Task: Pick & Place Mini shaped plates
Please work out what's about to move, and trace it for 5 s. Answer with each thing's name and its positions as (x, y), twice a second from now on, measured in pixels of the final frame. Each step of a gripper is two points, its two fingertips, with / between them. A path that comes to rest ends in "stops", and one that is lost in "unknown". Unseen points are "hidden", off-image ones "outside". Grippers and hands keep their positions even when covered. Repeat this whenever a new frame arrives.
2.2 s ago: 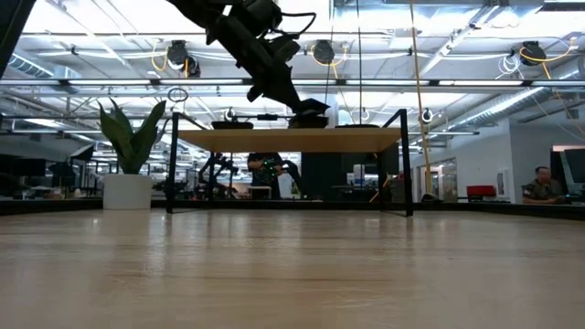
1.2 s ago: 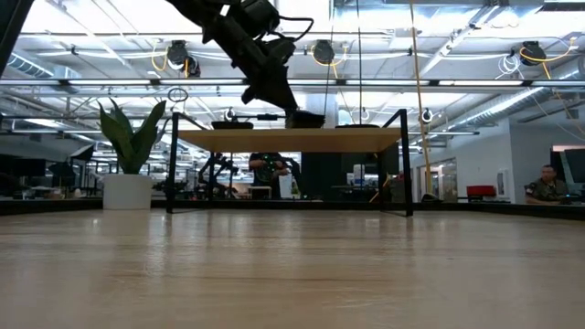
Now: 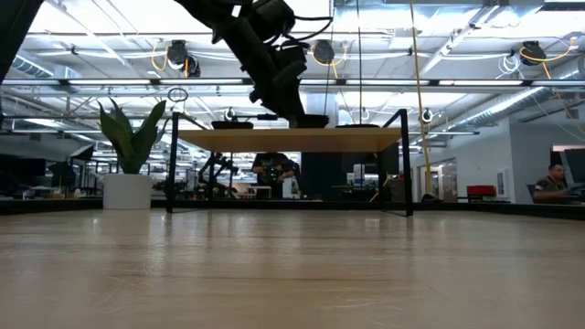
robot's left gripper: (296, 123)/(303, 121) (273, 62)/(282, 53) (177, 25)/(170, 9) (143, 79)/(128, 67) (140, 74)/(122, 60) stops
robot's right gripper: outside outside (432, 30)/(431, 31) (445, 77)/(445, 78) (449, 106)/(448, 107) stops

